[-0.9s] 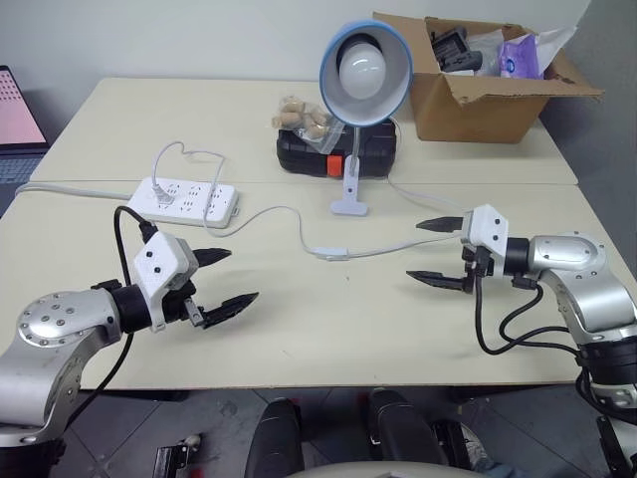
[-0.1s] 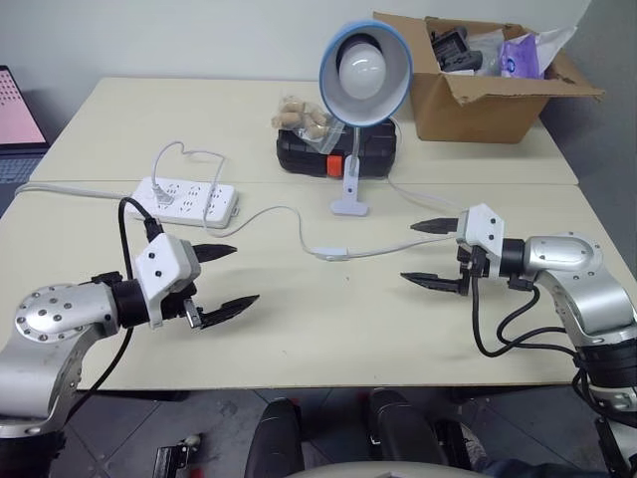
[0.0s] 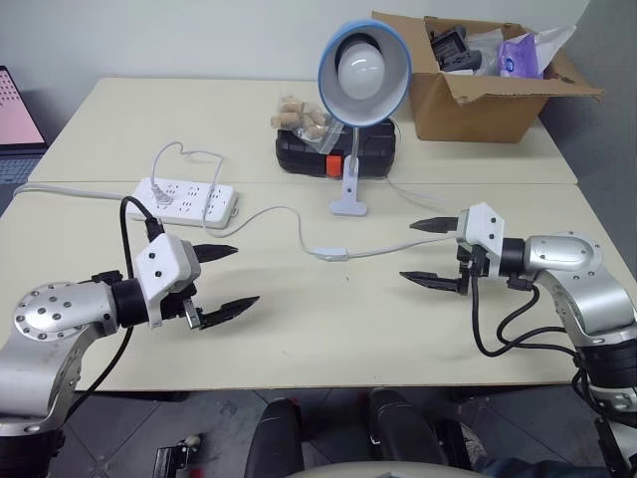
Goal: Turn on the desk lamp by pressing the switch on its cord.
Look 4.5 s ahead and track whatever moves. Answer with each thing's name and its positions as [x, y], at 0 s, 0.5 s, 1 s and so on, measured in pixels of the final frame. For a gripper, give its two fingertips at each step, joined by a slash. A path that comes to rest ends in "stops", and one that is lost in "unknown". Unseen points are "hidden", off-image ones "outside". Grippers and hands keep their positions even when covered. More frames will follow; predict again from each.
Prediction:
white inline cord switch: [331, 254] [331, 254] [331, 254] [331, 254] [326, 257] [319, 259] stops
left gripper: [239, 250]/[261, 296] [245, 254]/[264, 302] [248, 259]/[265, 306] [253, 255]/[271, 301] [270, 236]/[289, 283] [305, 235]/[319, 279] [311, 239]/[324, 276] [313, 242]/[324, 277] [315, 244]/[323, 280] [303, 243]/[312, 284]
right gripper: [409, 226]/[399, 273] [359, 221]/[349, 265] [343, 234]/[338, 272] [339, 248]/[337, 263] [337, 250]/[336, 264] [330, 252]/[328, 267] stops

